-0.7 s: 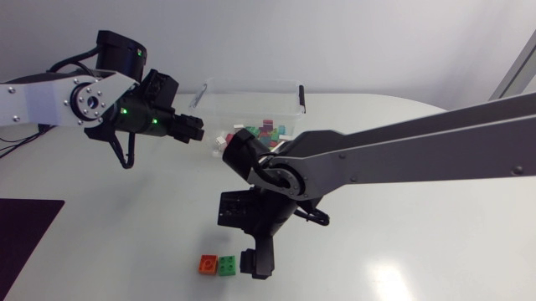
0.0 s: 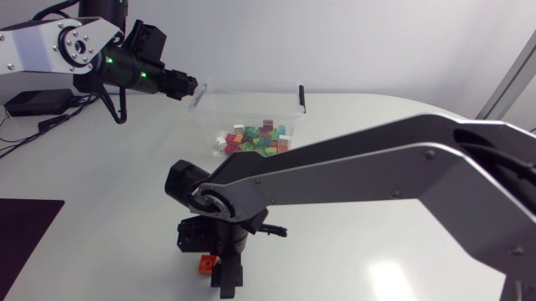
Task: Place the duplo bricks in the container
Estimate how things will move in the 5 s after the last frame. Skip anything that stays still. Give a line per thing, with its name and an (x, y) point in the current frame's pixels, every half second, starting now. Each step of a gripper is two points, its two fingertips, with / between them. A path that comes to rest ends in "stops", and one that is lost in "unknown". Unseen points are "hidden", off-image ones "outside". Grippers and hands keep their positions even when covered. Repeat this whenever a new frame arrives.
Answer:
green duplo brick: (227, 265) hidden hidden (279, 178) (278, 104) (263, 101) (257, 133) (252, 145) stops
orange duplo brick: (208, 264) (208, 264) (208, 264) (208, 264) (208, 264) (208, 264) (208, 264) (207, 263) (218, 210) (234, 133) (241, 96)
dark blue duplo brick: (192, 83) (216, 77) (237, 84) (244, 123) (249, 125) stops
robot's left gripper: (183, 90)/(195, 94) (205, 92)/(216, 96) (227, 75)/(239, 78) (201, 88)/(227, 97) (183, 148)/(199, 179) (198, 230)/(196, 274) (206, 244)/(199, 289) (211, 256)/(207, 280) (215, 227)/(214, 241) (234, 126)/(238, 139) (239, 87)/(247, 96)
robot's right gripper: (228, 281)/(230, 250) (235, 277)/(236, 262) (254, 275)/(255, 258) (284, 190)/(289, 177) (274, 109)/(283, 101) (259, 93)/(269, 88) (257, 88)/(279, 78) (299, 77)/(333, 63) (368, 112)/(413, 93) (432, 137)/(491, 127) (455, 165)/(517, 164)

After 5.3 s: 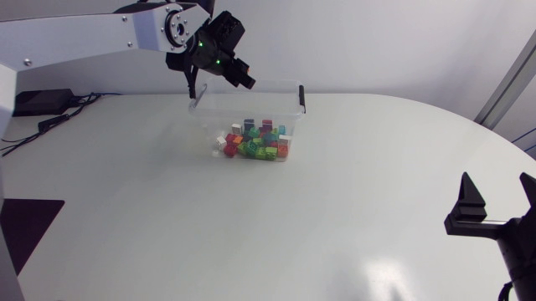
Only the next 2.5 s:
orange duplo brick: (246, 74) (225, 125) (224, 133) stops
robot's left gripper: (237, 72)/(246, 79) (210, 65)/(237, 79) (135, 30)/(177, 45) (67, 36)/(120, 50) (42, 84)/(100, 97) (37, 133)/(96, 144)
robot's right gripper: (456, 176)/(517, 177) (456, 185)/(515, 189) (460, 186)/(519, 192) (444, 181)/(504, 180) (431, 184)/(489, 179) (428, 184)/(483, 179)

